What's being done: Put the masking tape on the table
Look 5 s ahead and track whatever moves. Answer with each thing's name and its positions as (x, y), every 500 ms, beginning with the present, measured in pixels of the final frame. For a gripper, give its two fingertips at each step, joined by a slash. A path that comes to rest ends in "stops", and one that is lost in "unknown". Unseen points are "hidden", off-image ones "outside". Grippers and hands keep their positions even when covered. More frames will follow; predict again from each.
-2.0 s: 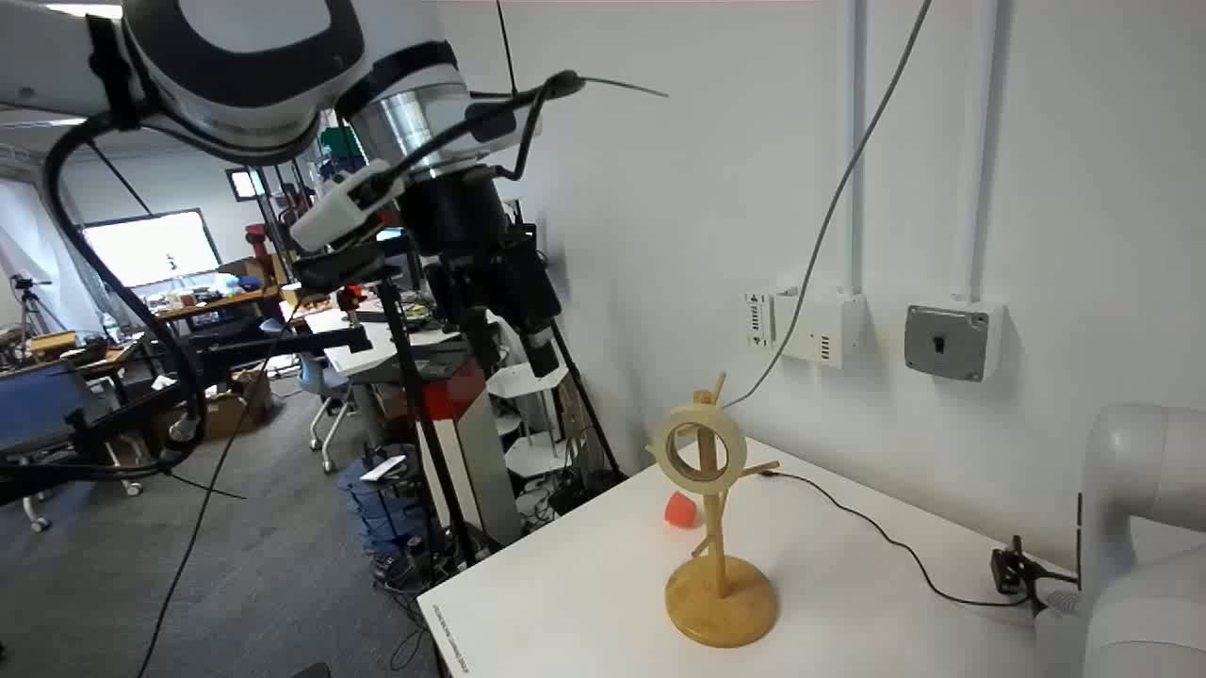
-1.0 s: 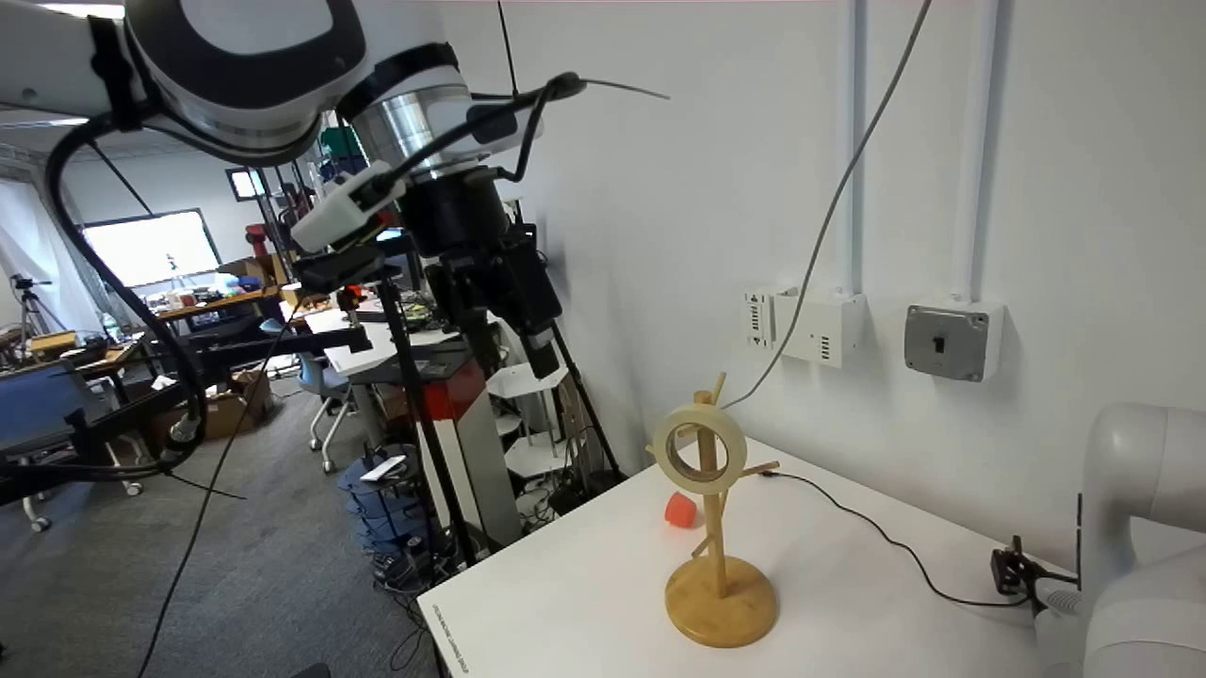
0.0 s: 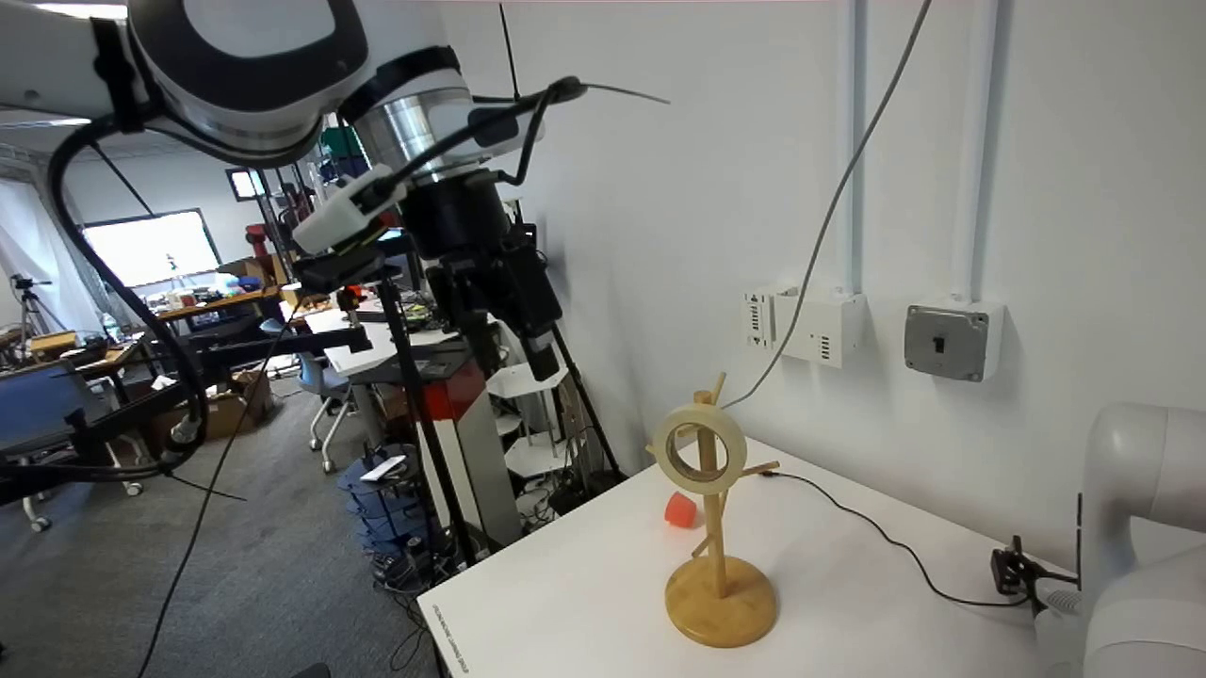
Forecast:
gripper: (549, 374)/(497, 368) (547, 396)/(508, 380) (549, 406)/(527, 385) (578, 414)/(565, 384) (588, 413)/(576, 381) (588, 436)/(582, 402) (602, 447)/(606, 412) (625, 434)/(632, 400) (649, 429)/(655, 393) stops

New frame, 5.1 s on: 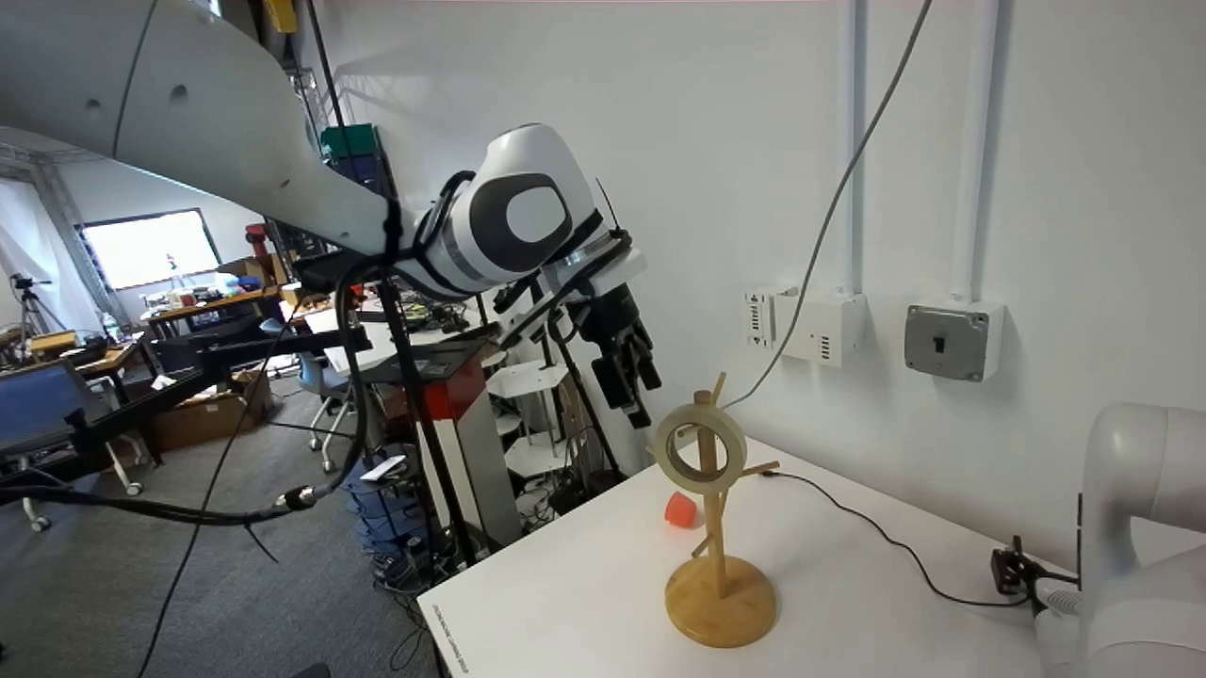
masking tape roll: (699, 448) (699, 448) (701, 447) (705, 446) (710, 444) (713, 439) (705, 431) (685, 430) (664, 436) (650, 439) (646, 443)
gripper: (646, 424)/(656, 388) (647, 435)/(658, 400) (656, 448)/(666, 414) (667, 452)/(672, 430) (672, 444)/(675, 434) (682, 440)/(685, 430) (673, 429)/(677, 419) (649, 432)/(653, 422) (622, 437)/(626, 427) (614, 437)/(619, 427) (611, 441)/(617, 430)

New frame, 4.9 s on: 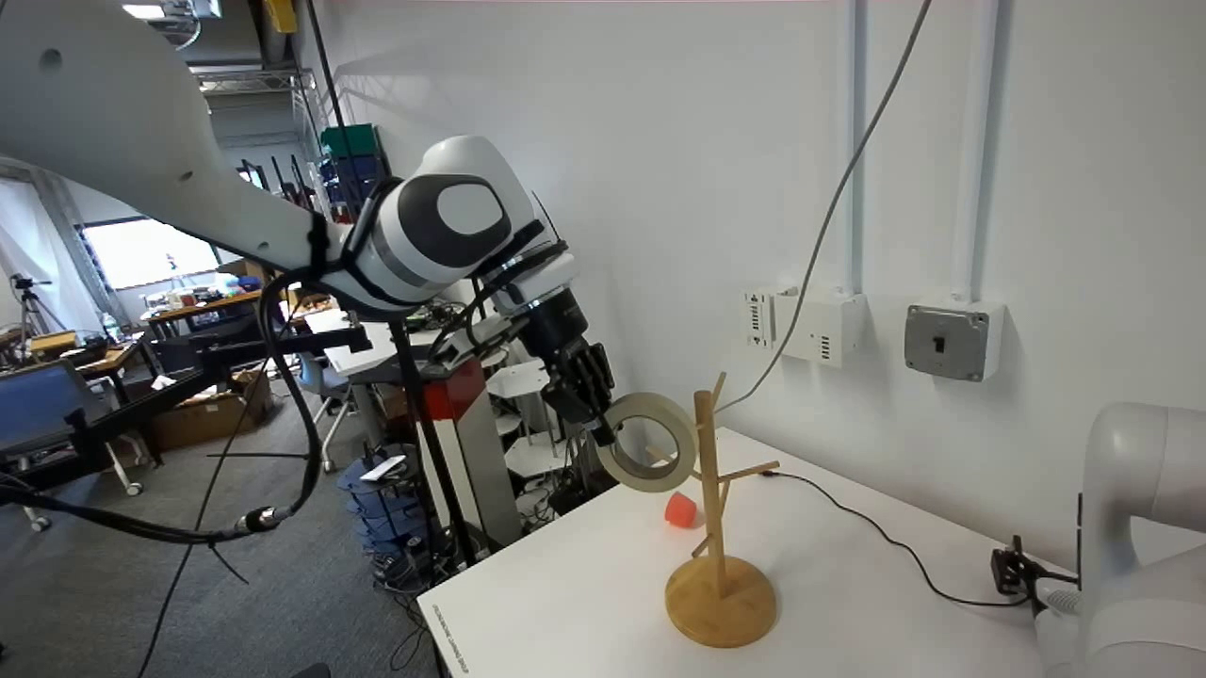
masking tape roll: (646, 443) (641, 448) (620, 463) (603, 464) (597, 459) (593, 460) (591, 465) (590, 470) stops
gripper: (611, 441)/(618, 430) (607, 445)/(614, 434) (587, 458)/(597, 447) (565, 456)/(574, 445) (562, 451)/(569, 441) (560, 451)/(567, 441) (560, 456)/(566, 445) (556, 462)/(563, 452) (558, 465)/(565, 455) stops

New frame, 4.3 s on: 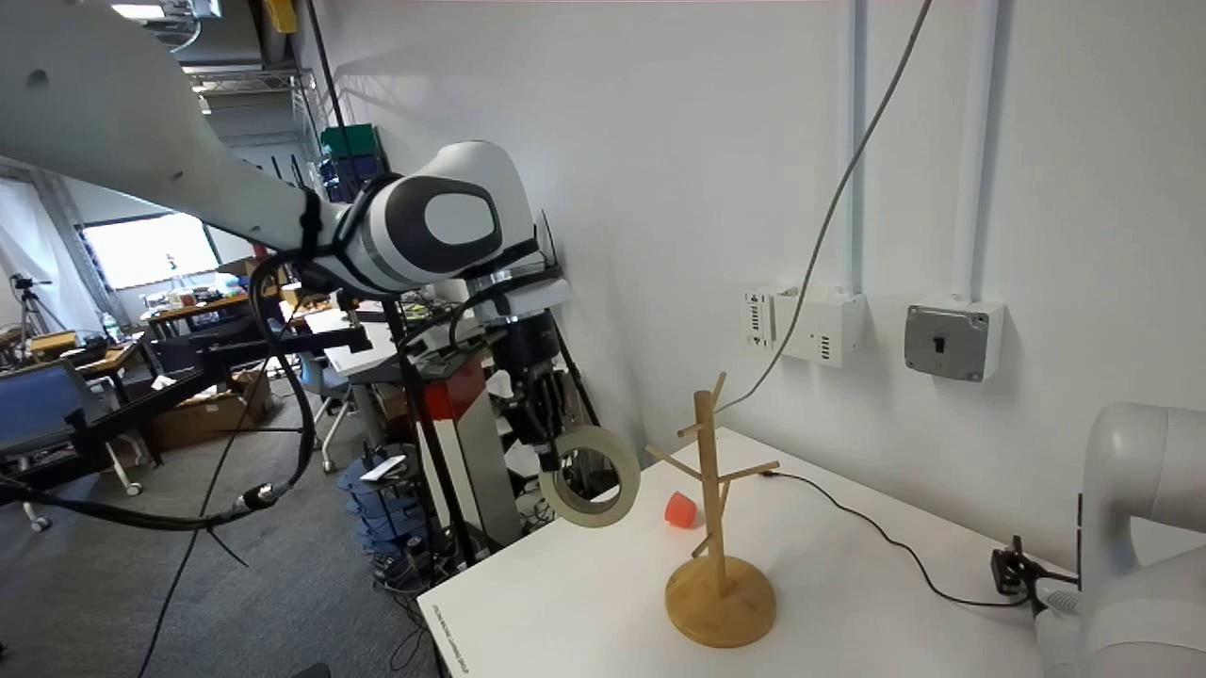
masking tape roll: (590, 476) (592, 478) (595, 480) (598, 484) (621, 542) (638, 606) (630, 620) (614, 623) (615, 622) (637, 601) (637, 608)
gripper: (556, 468)/(563, 458) (563, 469)/(570, 460) (564, 473)/(571, 464) (564, 476)/(571, 466) (594, 530)/(603, 519) (602, 599)/(611, 588) (597, 598)/(605, 587) (579, 609)/(586, 597) (578, 613)/(585, 600) (605, 586)/(611, 574) (619, 586)/(624, 575)

